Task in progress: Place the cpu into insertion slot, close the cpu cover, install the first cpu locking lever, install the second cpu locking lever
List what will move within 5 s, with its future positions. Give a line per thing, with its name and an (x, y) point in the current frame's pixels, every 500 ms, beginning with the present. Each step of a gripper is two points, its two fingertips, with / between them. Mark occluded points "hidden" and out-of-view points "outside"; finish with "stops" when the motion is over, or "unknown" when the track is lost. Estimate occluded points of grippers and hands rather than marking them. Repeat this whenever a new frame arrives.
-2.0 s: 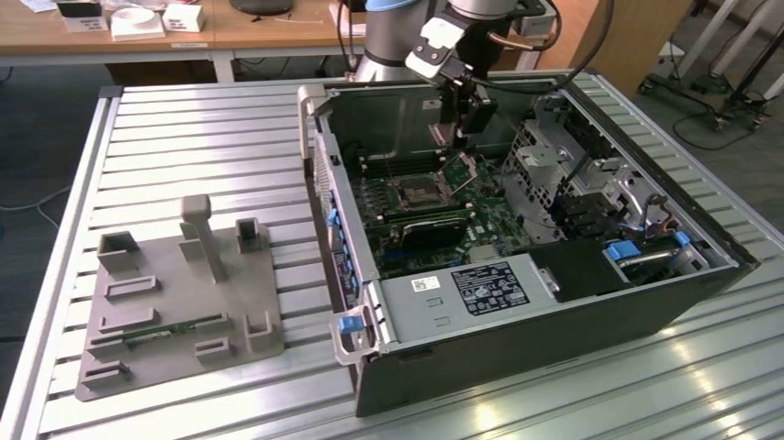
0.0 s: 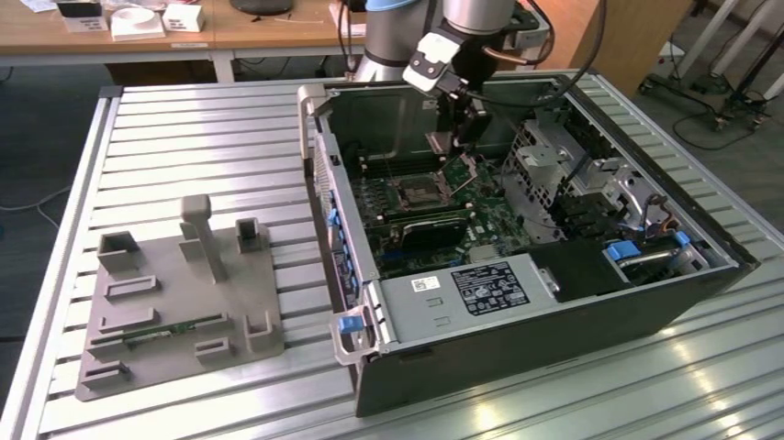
silver square CPU: (440, 142) (434, 147) (431, 151) (429, 154) (427, 157) (426, 160) (425, 163) (424, 165) stops
gripper: (457, 155)/(446, 135) (452, 160)/(441, 140) (447, 164)/(436, 144) (445, 167)/(434, 147) (443, 169)/(432, 150) (441, 173)/(430, 153) (439, 176)/(428, 156) (437, 179)/(427, 160) stops

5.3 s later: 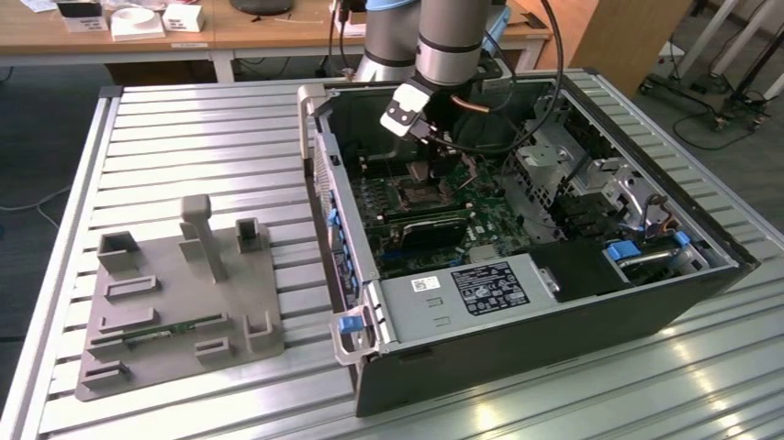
silver square CPU: (421, 170) (421, 170) (421, 171) (420, 174) (420, 176) (420, 179) (419, 182) stops
gripper: (434, 184)/(425, 165) (434, 184)/(425, 165) (434, 184)/(425, 165) (433, 187)/(424, 167) (432, 191)/(423, 172) (431, 195)/(422, 175) stops

